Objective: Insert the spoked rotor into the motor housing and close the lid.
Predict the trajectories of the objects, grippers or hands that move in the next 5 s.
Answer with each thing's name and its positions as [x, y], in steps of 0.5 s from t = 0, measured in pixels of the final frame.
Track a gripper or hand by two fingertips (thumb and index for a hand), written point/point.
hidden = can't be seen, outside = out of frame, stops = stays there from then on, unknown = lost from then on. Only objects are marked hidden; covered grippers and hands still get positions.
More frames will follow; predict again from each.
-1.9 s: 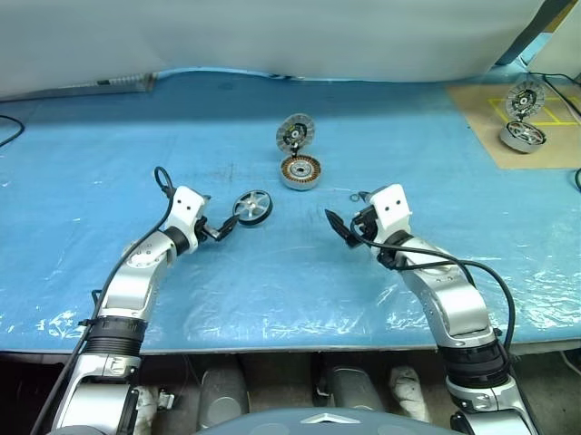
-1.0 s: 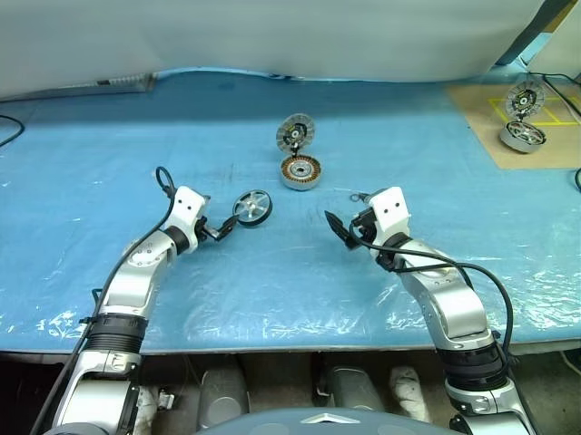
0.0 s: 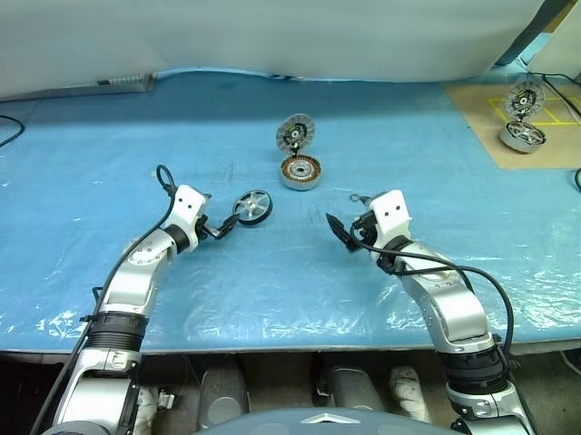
left gripper: [239, 214]/[212, 195] [239, 214]/[212, 195] [239, 216]/[212, 197] [240, 215]/[213, 197] [241, 213]/[215, 194] [243, 211]/[217, 192] [243, 212]/[216, 193] [245, 209]/[218, 190] [244, 210]/[218, 191] [247, 212]/[221, 192] [253, 217]/[227, 196]
right gripper: [326, 213]/[359, 197] [326, 214]/[358, 198] [325, 215]/[358, 198] [325, 213]/[358, 197] [326, 211]/[359, 194] [327, 208]/[360, 191] [326, 207]/[360, 190] [325, 203]/[358, 185] stops

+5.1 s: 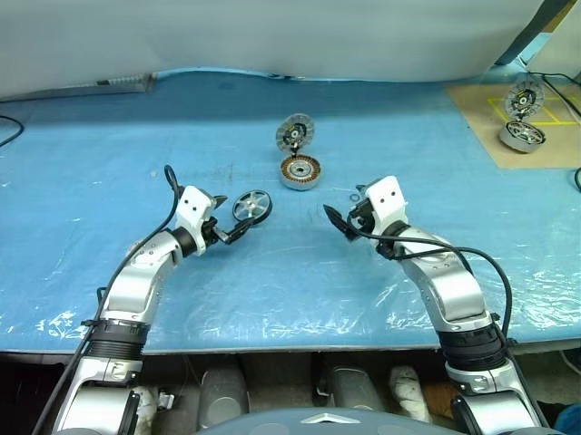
motor housing with copper coils: [300, 172] [300, 172] [298, 171] [298, 171] [301, 188] [306, 209] [307, 221] [313, 222] [291, 260] stops
round silver motor lid: [295, 133] [295, 133] [293, 132] [293, 132] [301, 148] [312, 168] [318, 179] [322, 179] [294, 214] stops
left gripper: [254, 218]/[228, 198] [255, 222]/[229, 202] [256, 224]/[230, 203] [253, 225]/[227, 204] [253, 225]/[227, 204] [253, 227]/[226, 205] [253, 227]/[228, 205] [255, 231]/[230, 211] [256, 226]/[231, 205] [254, 227]/[228, 206] [252, 228]/[226, 207]
right gripper: [323, 205]/[356, 186] [311, 201]/[341, 181] [290, 191]/[313, 166] [281, 198]/[301, 171] [286, 209]/[302, 186] [291, 224]/[305, 203] [290, 236]/[302, 214] [292, 214]/[315, 191] [327, 239]/[355, 219] [333, 226]/[354, 212] [339, 213]/[353, 205]
human hand: outside outside outside outside outside outside [527, 281]/[537, 303] [340, 198]/[332, 216] [329, 217]/[313, 227] outside outside

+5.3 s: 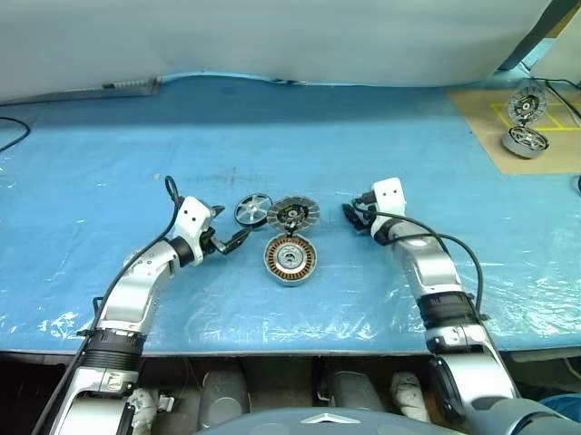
small ring washer: [353, 202] [338, 216] [321, 235] [303, 249] [291, 256] stops
right gripper: [342, 205]/[352, 200] [330, 218]/[336, 212] [317, 239]/[321, 229] [301, 253]/[305, 242] [287, 258]/[292, 248] [286, 257]/[292, 242] [289, 255]/[296, 239] [290, 255]/[293, 251] [287, 254]/[290, 250] [288, 250]/[290, 245] [291, 252]/[294, 247]

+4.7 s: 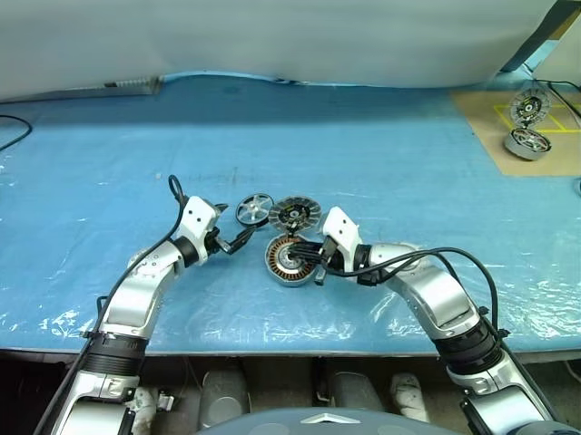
spoked rotor: [255, 211] [255, 211] [255, 211] [256, 211] [257, 211] [259, 210] [261, 212] [257, 211] [248, 208] [254, 227] [272, 252]
left gripper: [255, 227]/[228, 205] [254, 229]/[228, 208] [254, 228]/[228, 207] [255, 223]/[234, 203] [257, 217]/[242, 198] [259, 211]/[250, 193] [262, 217]/[254, 198] [260, 215]/[254, 201] [251, 209]/[250, 204] [255, 230]/[254, 219] [270, 256]/[271, 238]
right gripper: [288, 251]/[290, 246] [293, 252]/[296, 247] [288, 255]/[291, 249] [295, 255]/[298, 251] [306, 255]/[308, 251] [317, 255]/[319, 251] [320, 255]/[322, 252] [321, 253]/[323, 248] [320, 247]/[322, 243] [332, 255]/[334, 252] [343, 275]/[346, 271]

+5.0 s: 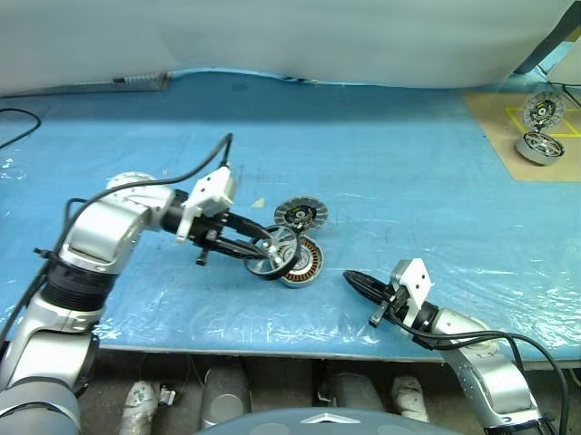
spoked rotor: [272, 252] [286, 251] [293, 247] [290, 249] [293, 247] [297, 248] [296, 253] stops
left gripper: [270, 256]/[271, 238] [284, 255]/[286, 238] [292, 252]/[293, 236] [286, 254]/[289, 238] [290, 253]/[293, 236] [295, 254]/[298, 237] [293, 257]/[296, 240] [296, 262]/[299, 237] [300, 257]/[303, 235] [284, 205]/[285, 200] [285, 176]/[285, 172]
right gripper: [343, 275]/[346, 271] [341, 271]/[343, 267] [339, 268]/[342, 265] [339, 268]/[342, 265] [340, 269]/[342, 266] [340, 271]/[343, 267] [342, 271]/[345, 267] [342, 270]/[345, 267] [343, 269]/[346, 266] [336, 276]/[339, 272] [316, 290]/[319, 287]

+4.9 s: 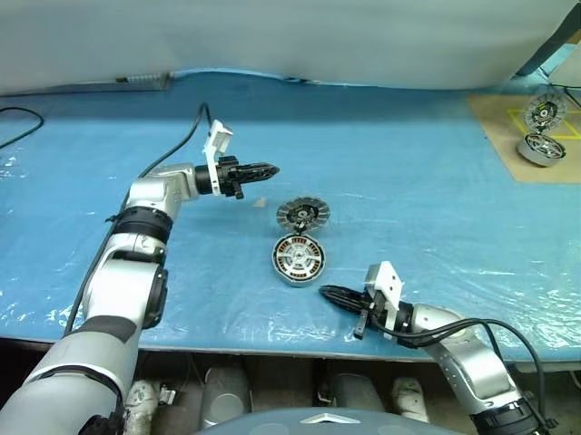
round silver motor lid: [303, 214] [303, 214] [303, 240] [303, 253] [300, 255] [298, 255] [294, 255] stops
left gripper: [279, 171]/[279, 168] [310, 193]/[309, 189] [308, 225]/[308, 220] [302, 234]/[303, 229] [282, 214]/[282, 210] [265, 232]/[263, 229] [259, 237]/[257, 235] [257, 237]/[256, 234] [274, 235]/[272, 233] [280, 237]/[277, 235] [272, 240]/[269, 237]
right gripper: [319, 290]/[321, 286] [308, 291]/[310, 287] [310, 288]/[313, 284] [320, 285]/[323, 282] [359, 269]/[361, 266] [320, 235]/[336, 219] [285, 252]/[299, 232] [281, 259]/[295, 235] [280, 262]/[293, 236] [277, 267]/[294, 234] [274, 266]/[291, 233]

